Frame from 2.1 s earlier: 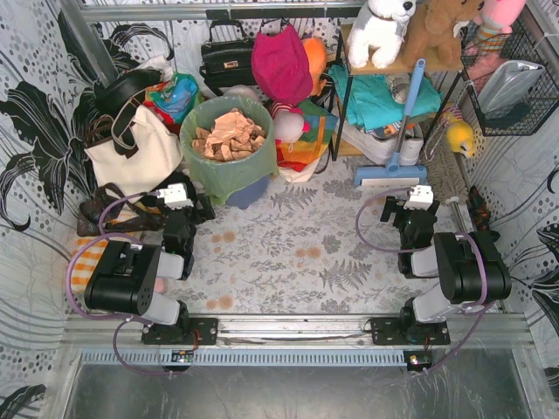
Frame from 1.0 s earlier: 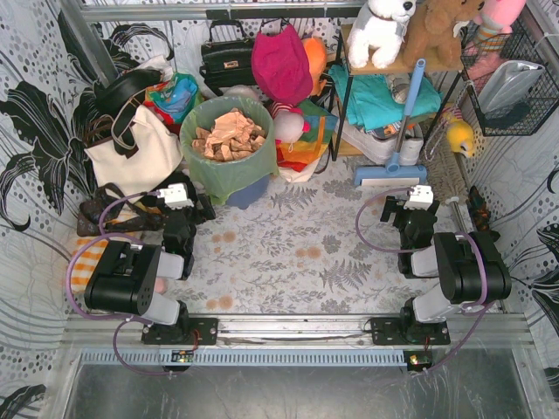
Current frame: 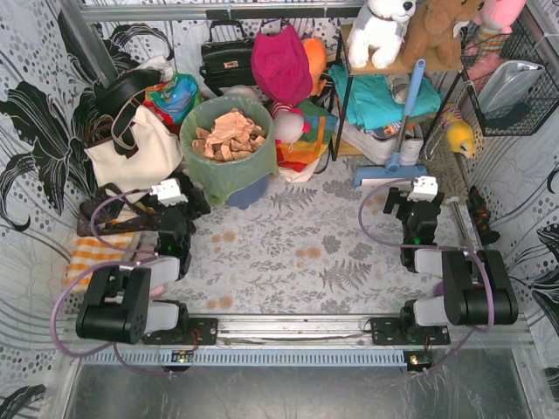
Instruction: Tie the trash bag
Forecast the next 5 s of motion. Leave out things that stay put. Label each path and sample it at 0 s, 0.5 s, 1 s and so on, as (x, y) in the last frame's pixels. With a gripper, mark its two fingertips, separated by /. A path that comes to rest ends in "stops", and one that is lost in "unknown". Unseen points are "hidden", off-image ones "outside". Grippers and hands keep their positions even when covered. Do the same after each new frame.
blue trash bin: (231, 152) (231, 152) (231, 152) (231, 152) (231, 152) (231, 152) (231, 152) (231, 152) (236, 155) (259, 170) (293, 196)
green trash bag with crumpled paper: (229, 148) (229, 148) (229, 148) (229, 148) (229, 148) (229, 148) (229, 148) (229, 148) (233, 150) (258, 165) (293, 193)
robot's left gripper: (171, 193)/(200, 187) (162, 172)/(189, 157) (160, 147)/(190, 131) (168, 143)/(197, 127) (174, 146)/(192, 136) (173, 147)/(188, 139) (172, 147)/(182, 140) (180, 143)/(182, 142) (182, 142)/(184, 141) (205, 149)/(208, 148) (252, 186)/(254, 187)
robot's right gripper: (394, 192)/(424, 196) (399, 167)/(429, 173) (380, 146)/(402, 156) (324, 125)/(346, 130) (287, 111)/(304, 115) (275, 108)/(284, 110) (266, 111)/(275, 113) (265, 116)/(271, 117) (268, 116)/(269, 116) (294, 137)/(295, 137) (343, 196)/(344, 196)

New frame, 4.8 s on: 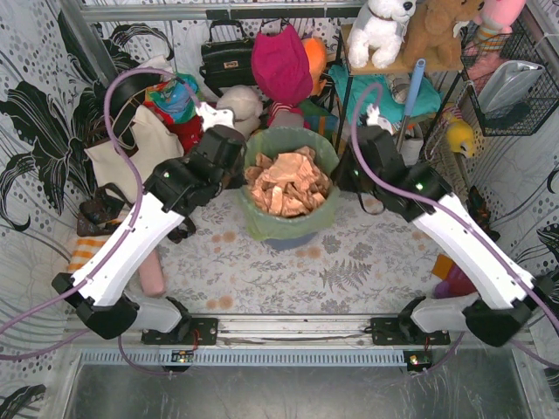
blue trash bin: (289, 188) (301, 212) (305, 222) (309, 222) (311, 222) (312, 222) (314, 221) (315, 218) stops
green trash bag with crumpled paper: (288, 184) (301, 209) (305, 218) (309, 219) (310, 219) (311, 219) (313, 218) stops
robot's left gripper: (240, 172)/(243, 172) (258, 201)/(261, 201) (253, 199)/(272, 200) (231, 195)/(251, 191) (239, 251)/(251, 245) (261, 260)/(272, 254) (267, 263)/(277, 257) (275, 261)/(279, 258) (276, 257)/(276, 257) (259, 256)/(259, 256) (265, 270)/(274, 260)
robot's right gripper: (332, 174)/(333, 174) (347, 219)/(349, 219) (333, 213)/(351, 216) (346, 179)/(372, 183) (367, 185)/(389, 190) (363, 194)/(375, 197) (369, 200)/(382, 203) (370, 202)/(383, 205) (373, 203)/(386, 206) (377, 188)/(390, 191) (363, 184)/(374, 185)

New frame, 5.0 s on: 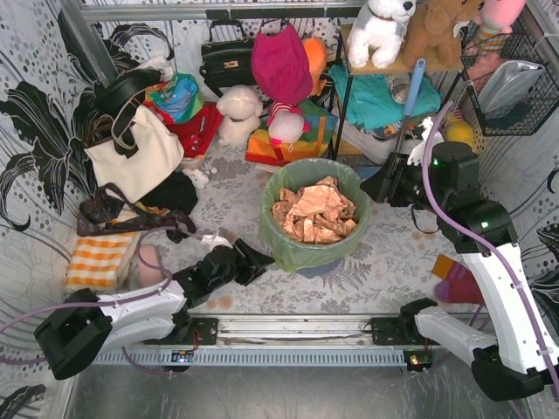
robot's left gripper: (265, 270)/(274, 260) (272, 265)/(275, 252) (273, 268)/(276, 253) (281, 259)/(280, 250) (280, 254)/(280, 254) (272, 236)/(272, 236) (259, 226)/(259, 226) (258, 217)/(258, 217) (254, 217)/(254, 217) (245, 242)/(245, 242) (244, 238)/(244, 238)
robot's right gripper: (363, 184)/(374, 185) (363, 183)/(375, 184) (363, 183)/(375, 184) (365, 182)/(377, 182) (367, 183)/(378, 183) (378, 185)/(390, 187) (368, 190)/(380, 192) (367, 201)/(367, 201) (362, 208)/(362, 208) (366, 205)/(366, 205) (368, 204)/(368, 204)

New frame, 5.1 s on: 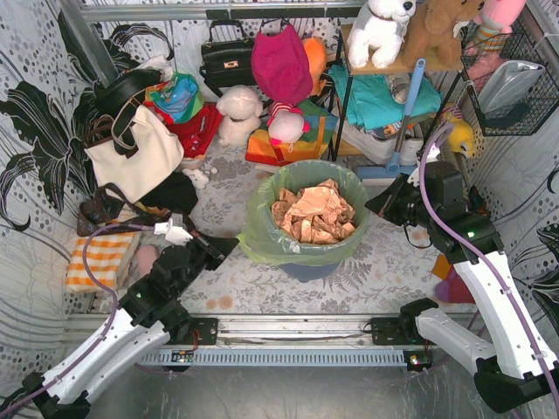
robot's left gripper: (238, 240)/(238, 240) (235, 235)/(235, 235) (240, 253)/(252, 242) (252, 254)/(261, 246) (249, 240)/(249, 240) (245, 233)/(245, 233) (255, 230)/(255, 230) (263, 233)/(263, 233) (264, 233)/(264, 233) (263, 234)/(263, 234) (252, 235)/(252, 235)
robot's right gripper: (368, 204)/(368, 204) (368, 203)/(368, 203) (368, 203)/(368, 203) (368, 203)/(368, 203) (368, 202)/(372, 204) (383, 179)/(399, 185) (381, 208)/(393, 215) (353, 239)/(358, 244) (347, 238)/(351, 242) (345, 247)/(347, 249) (358, 243)/(358, 243)

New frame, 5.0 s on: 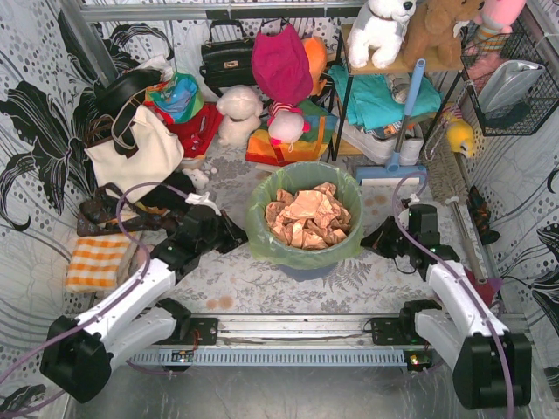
green trash bag with crumpled paper: (305, 216) (306, 216) (306, 213) (311, 210) (311, 210) (311, 211) (311, 211) (307, 207) (303, 207) (303, 208) (304, 203)
robot's left gripper: (251, 236)/(251, 236) (253, 227)/(253, 227) (258, 220)/(258, 220) (261, 213)/(261, 213) (269, 204)/(269, 204) (278, 206)/(278, 206) (283, 188)/(283, 188) (286, 183)/(286, 183) (283, 198)/(283, 198) (278, 213)/(278, 213) (287, 166)/(287, 166)
robot's right gripper: (360, 242)/(360, 242) (365, 224)/(365, 224) (365, 213)/(365, 213) (375, 204)/(375, 204) (358, 197)/(358, 197) (352, 205)/(352, 205) (351, 189)/(351, 189) (344, 181)/(344, 181) (323, 187)/(323, 187) (321, 191)/(321, 191) (340, 160)/(340, 160)

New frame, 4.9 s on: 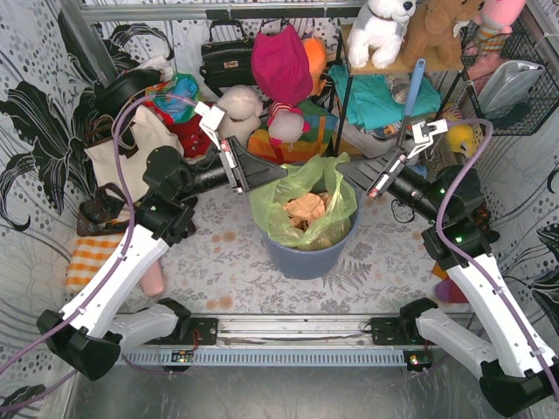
blue trash bin: (307, 220) (307, 220) (307, 220) (307, 220) (307, 220) (307, 220) (307, 220) (307, 220) (298, 219) (290, 220) (284, 230)
green trash bag with crumpled paper: (305, 203) (303, 198) (300, 189) (297, 182) (298, 184) (300, 184) (300, 184) (299, 186) (291, 185) (284, 185) (281, 197)
robot's left gripper: (288, 171)/(288, 171) (258, 145)/(258, 145) (241, 116)/(241, 116) (211, 112)/(211, 112) (217, 118)/(219, 119) (240, 140)/(250, 145) (239, 150)/(254, 158) (262, 141)/(271, 150) (272, 127)/(278, 137) (241, 116)/(246, 132) (251, 141)/(262, 151)
robot's right gripper: (338, 164)/(338, 164) (346, 129)/(346, 129) (357, 116)/(357, 116) (373, 104)/(373, 104) (374, 125)/(374, 125) (350, 144)/(360, 135) (345, 151)/(359, 141) (329, 141)/(332, 136) (329, 140)/(329, 135) (339, 107)/(340, 104) (329, 135)/(332, 131)

